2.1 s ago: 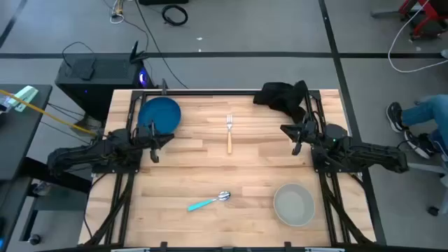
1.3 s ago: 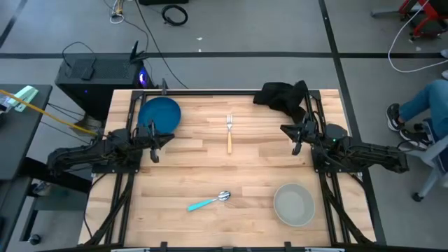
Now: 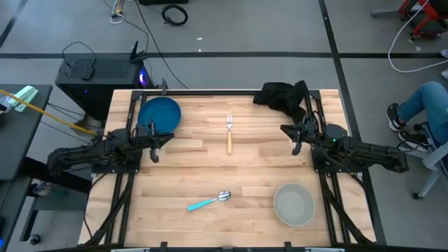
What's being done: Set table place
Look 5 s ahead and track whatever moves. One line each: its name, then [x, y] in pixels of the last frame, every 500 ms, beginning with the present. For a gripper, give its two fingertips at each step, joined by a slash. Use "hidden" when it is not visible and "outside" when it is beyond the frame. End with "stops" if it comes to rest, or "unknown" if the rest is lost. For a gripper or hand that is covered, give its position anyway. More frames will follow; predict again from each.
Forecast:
blue plate: [160, 116] [160, 116] [160, 116] [160, 116] [160, 116] [160, 116] [160, 116] [160, 116] [160, 116] [161, 117] [170, 124]
robot's left gripper: [174, 134]/[174, 135] [173, 132]/[173, 133] [173, 132]/[173, 133] [173, 132]/[173, 134] [149, 103]/[150, 104] [152, 91]/[152, 91] [164, 105]/[165, 106] [160, 115]/[161, 116] [165, 118]/[166, 119] [173, 124]/[174, 125] [183, 134]/[185, 135]
robot's right gripper: [280, 127]/[281, 125] [285, 120]/[285, 119] [308, 108]/[308, 106] [289, 104]/[290, 103] [275, 123]/[277, 122] [274, 122]/[275, 121] [265, 138]/[265, 136] stops

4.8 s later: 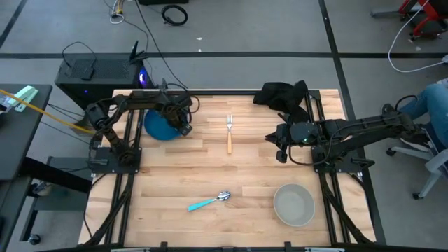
blue plate: [165, 120] [176, 130] [188, 143] [196, 151] [197, 154] stops
robot's left gripper: [179, 130]/[181, 131] [190, 141]/[191, 143] [202, 157]/[203, 159] [207, 169]/[208, 171] [209, 171]/[209, 172] [215, 168]/[216, 170] [207, 127]/[207, 129] [175, 96]/[176, 97] [174, 137]/[174, 138] [175, 146]/[175, 146] [175, 145]/[174, 147]

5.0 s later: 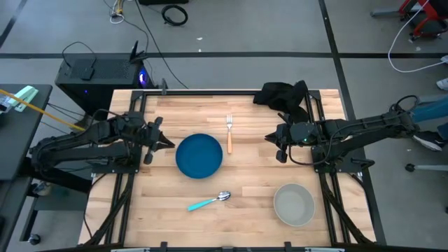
robot's right gripper: [265, 139]/[265, 137] [265, 139]/[265, 137] [263, 138]/[264, 136] [255, 124]/[256, 123] [263, 163]/[264, 163] [292, 180]/[294, 180] [311, 191]/[311, 191] [317, 194]/[318, 193] [311, 200]/[316, 199] [314, 203]/[318, 202] [311, 204]/[316, 203]

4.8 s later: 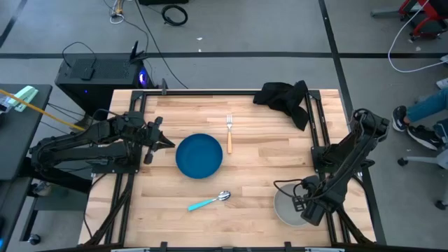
grey bowl: [294, 204] [293, 205] [293, 205] [289, 202] [272, 181] [255, 133] [240, 99] [205, 116] [200, 132] [201, 143] [199, 151]
robot's right gripper: [312, 204]/[317, 203] [310, 204]/[315, 203] [310, 204]/[314, 203] [305, 200]/[305, 200] [287, 177]/[287, 177] [268, 132]/[268, 132] [252, 100]/[252, 100] [222, 106]/[222, 106] [219, 127]/[219, 127] [217, 138]/[217, 138] [215, 144]/[215, 144]

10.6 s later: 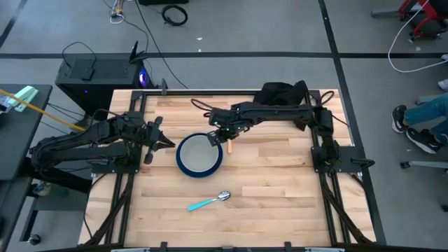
robot's right gripper: [220, 140]/[224, 138] [228, 129]/[231, 125] [246, 122]/[250, 120] [248, 126]/[253, 125] [234, 126]/[238, 126] [224, 133]/[227, 132] [229, 133]/[233, 133] [229, 136]/[233, 135] [229, 137]/[233, 136] [230, 137]/[233, 136] [233, 134]/[235, 134]

